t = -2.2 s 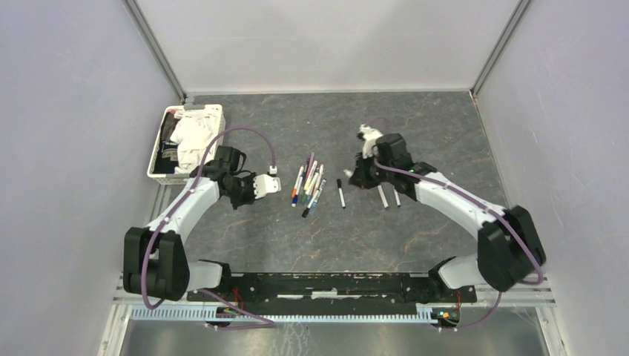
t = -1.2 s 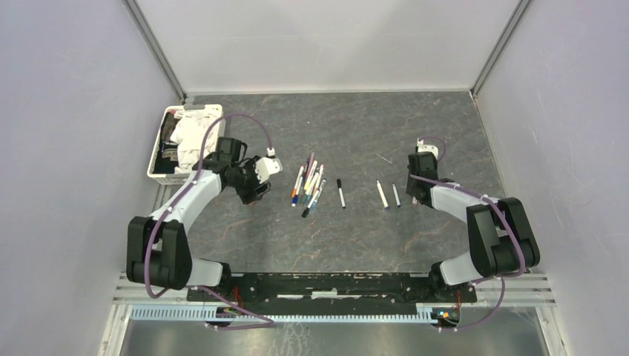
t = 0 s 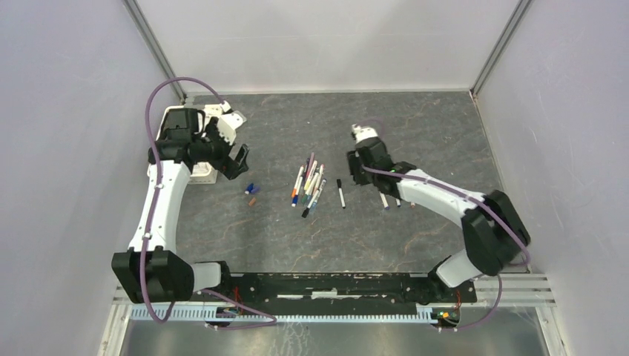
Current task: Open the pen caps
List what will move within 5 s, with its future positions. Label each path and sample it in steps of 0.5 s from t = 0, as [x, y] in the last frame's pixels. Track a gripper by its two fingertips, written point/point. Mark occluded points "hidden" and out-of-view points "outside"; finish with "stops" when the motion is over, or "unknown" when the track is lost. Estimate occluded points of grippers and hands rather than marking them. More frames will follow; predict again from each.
white marker with black end: [341, 193] [341, 193] [344, 194] [321, 203] [297, 213] [293, 214] [293, 213] [298, 215] [326, 208] [364, 184] hidden
robot's left gripper: [229, 149]/[248, 167] [228, 153]/[246, 170] [240, 174]/[252, 195] [261, 184]/[261, 212] [270, 188]/[265, 211] [270, 203]/[268, 209] [268, 207]/[268, 207] [266, 205]/[266, 205] [254, 188]/[254, 188] [258, 196]/[258, 196] [260, 193]/[261, 202]
robot's right gripper: [353, 174]/[364, 172] [340, 196]/[346, 193] [342, 196]/[342, 196] [315, 196]/[315, 196] [289, 209]/[289, 209] [283, 212]/[283, 212] [275, 215]/[278, 212] [278, 216]/[278, 216] [312, 225]/[312, 225] [378, 179]/[378, 179] [404, 188]/[404, 188]

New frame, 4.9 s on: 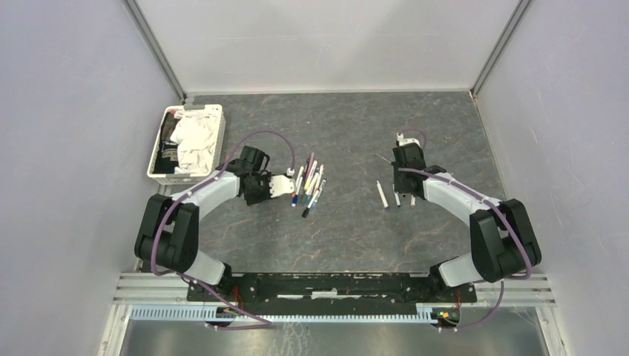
robot's left gripper: [260, 194]/[261, 201] [254, 160]/[264, 182] [247, 148]/[263, 165] [233, 147]/[253, 161] [219, 146]/[241, 158] [221, 156]/[243, 168] [222, 158]/[243, 171] [223, 160]/[244, 173] stops
robot's right gripper: [403, 186]/[403, 186] [410, 195]/[410, 195] [405, 195]/[409, 195] [393, 183]/[406, 182] [326, 182]/[339, 177] [320, 187]/[330, 183] [321, 188]/[328, 185] [331, 191]/[337, 189] [332, 189]/[338, 187] [323, 186]/[329, 185] [324, 188]/[329, 187]

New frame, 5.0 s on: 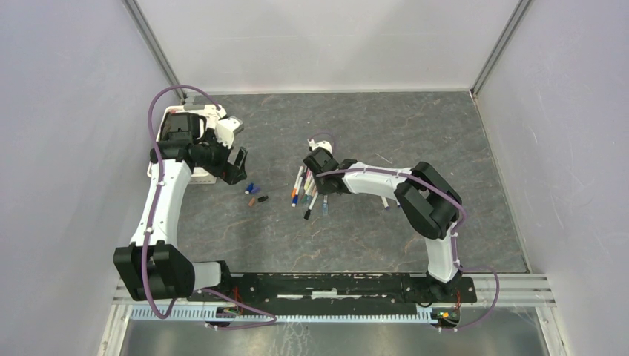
slim light blue pen: [325, 200] [332, 197] [297, 167] [281, 158] [280, 157] [277, 169] [274, 187] [278, 196] [279, 197] [281, 200] [282, 203]
light blue pen cap: [325, 210] [338, 207] [300, 180] [281, 175] [278, 174] [270, 176] hidden hidden hidden hidden hidden
robot's left gripper: [225, 162]/[245, 176] [234, 164]/[253, 177] [258, 174]/[270, 186] [280, 182]/[287, 193] [281, 184]/[283, 186] [262, 187]/[263, 189] [250, 195]/[250, 197] [249, 197]/[249, 200] [249, 198]/[249, 201] [257, 194]/[256, 214] [264, 200]/[263, 216]
robot's right gripper: [324, 188]/[329, 187] [331, 185]/[331, 185] [297, 160]/[297, 160] [280, 151]/[280, 151] [281, 151]/[281, 151] [288, 154]/[301, 154] [275, 169]/[287, 167] [264, 194]/[271, 192] [267, 200]/[268, 200] [279, 210]/[279, 210] [275, 203]/[275, 203]

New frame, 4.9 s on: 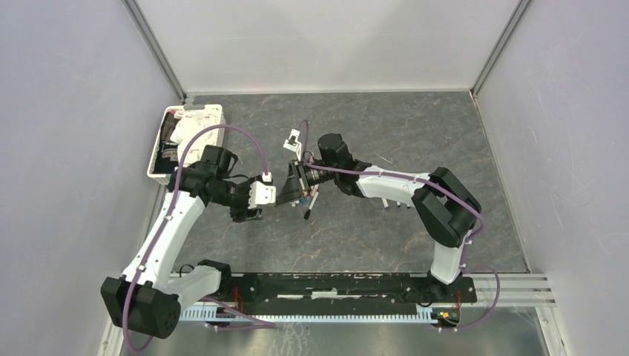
slim light blue pen: [282, 203] [283, 203] [285, 205] [287, 206] [329, 212] [353, 200] [380, 198] [383, 198] [385, 198] [388, 199] [390, 200]
robot's left gripper: [264, 200]/[263, 218] [263, 202]/[263, 204] [262, 205]/[262, 207] [264, 206]/[264, 208] [248, 195]/[248, 197] [256, 195]/[256, 196] [257, 193]/[259, 197] [255, 175]/[261, 192] [246, 159]/[257, 177] [241, 157]/[255, 179] [239, 155]/[254, 176]
robot's right gripper: [276, 204]/[276, 204] [274, 204]/[275, 203] [266, 206]/[267, 206] [272, 207]/[272, 207] [320, 220]/[320, 220] [343, 192]/[343, 192] [375, 191]/[375, 191] [383, 185]/[383, 185] [390, 188]/[391, 188] [387, 192]/[391, 191] [379, 188]/[384, 188]

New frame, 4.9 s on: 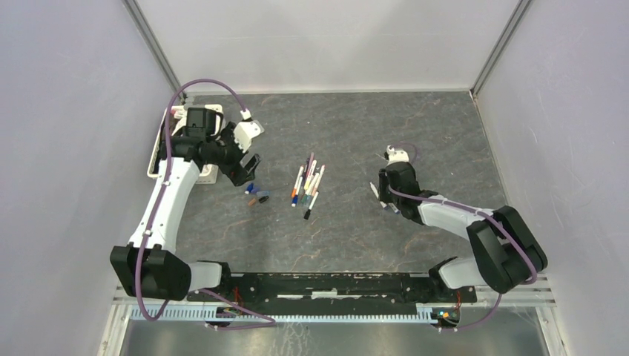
white marker with green cap: [313, 188] [313, 188] [313, 188] [316, 186] [319, 185] [328, 193] [337, 202] [339, 203] [342, 204] [345, 208] [345, 203]
slim light blue pen: [312, 189] [312, 189] [312, 189] [315, 189] [318, 189] [323, 190] stops
white marker with peach cap: [317, 181] [317, 181] [318, 181] [321, 181] [323, 181] [328, 183] [333, 186] stops
robot's left gripper: [239, 156]/[254, 176] [223, 147]/[242, 165] [218, 150]/[238, 167] [220, 158]/[239, 175] [220, 158]/[239, 175] [221, 159]/[240, 176] [222, 162]/[241, 179] [223, 162]/[241, 179] [223, 162]/[241, 179] [223, 162]/[241, 179] [227, 167]/[245, 183]
robot's right gripper: [380, 190]/[384, 189] [345, 167]/[354, 165] [317, 176]/[325, 174] [317, 171]/[322, 169] [322, 168]/[328, 167] [331, 173]/[332, 173] [336, 183]/[339, 182] [340, 187]/[342, 186] [342, 187]/[344, 186] [342, 203]/[346, 202] [345, 197]/[345, 197]

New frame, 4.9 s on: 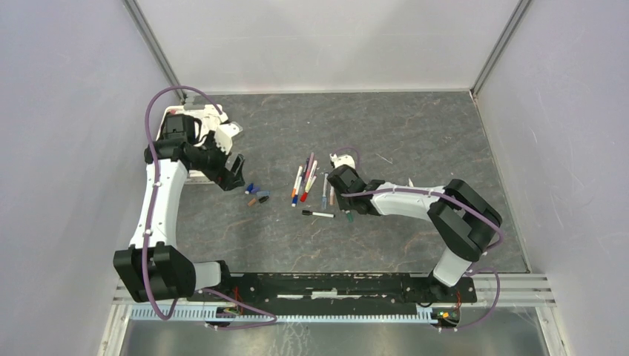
white marker with green cap: [348, 207] [317, 174] [274, 164] [262, 162] [261, 163] [255, 166] [251, 174] hidden hidden hidden hidden
robot's left gripper: [226, 166]/[244, 182] [247, 169]/[259, 184] [262, 174]/[268, 187] [266, 183]/[269, 189] [267, 185]/[267, 185] [251, 182]/[251, 182] [242, 185]/[242, 185] [243, 195]/[243, 195] [241, 197]/[241, 197] [241, 200]/[241, 201] [253, 200]/[251, 219]
robot's right gripper: [345, 199]/[345, 199] [317, 171]/[317, 171] [268, 153]/[268, 153] [263, 155]/[263, 155] [264, 156]/[264, 156] [279, 149]/[288, 147] [273, 150]/[287, 145] [267, 176]/[278, 171] [257, 204]/[265, 201] [259, 207]/[260, 207] [268, 215]/[269, 215]

